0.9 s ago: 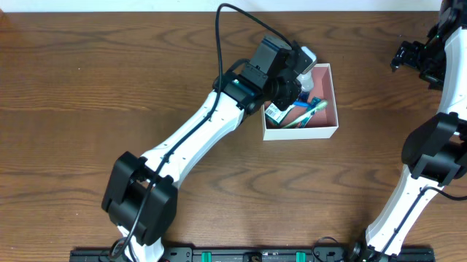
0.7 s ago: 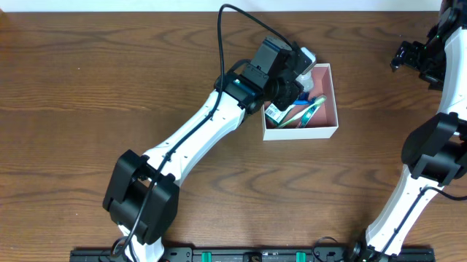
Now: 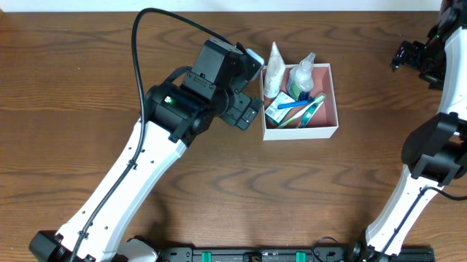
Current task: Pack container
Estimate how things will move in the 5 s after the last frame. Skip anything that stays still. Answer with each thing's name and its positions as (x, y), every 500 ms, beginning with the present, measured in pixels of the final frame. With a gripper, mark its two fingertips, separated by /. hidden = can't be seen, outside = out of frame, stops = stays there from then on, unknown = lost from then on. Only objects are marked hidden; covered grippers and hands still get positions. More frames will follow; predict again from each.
robot's left gripper: (221, 77)/(253, 104) (211, 95)/(244, 120) (202, 92)/(236, 112) (159, 134)/(195, 146) (137, 141)/(176, 147) (132, 144)/(172, 149) stops
robot's right gripper: (395, 70)/(429, 86) (395, 70)/(429, 86) (395, 70)/(429, 86) (395, 70)/(429, 86) (395, 70)/(430, 86) (395, 70)/(430, 86) (395, 70)/(430, 87) (395, 70)/(430, 87) (395, 70)/(430, 87) (388, 63)/(424, 79) (352, 48)/(399, 56)

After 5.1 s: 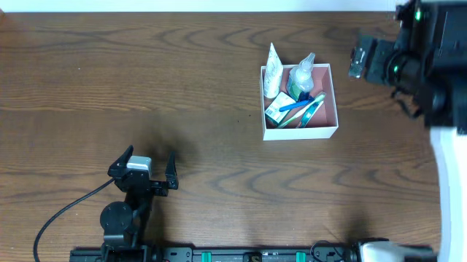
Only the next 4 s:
robot's right gripper: (351, 52)/(397, 60) (344, 107)/(385, 110) (335, 136)/(373, 135) (334, 147)/(372, 145) stops

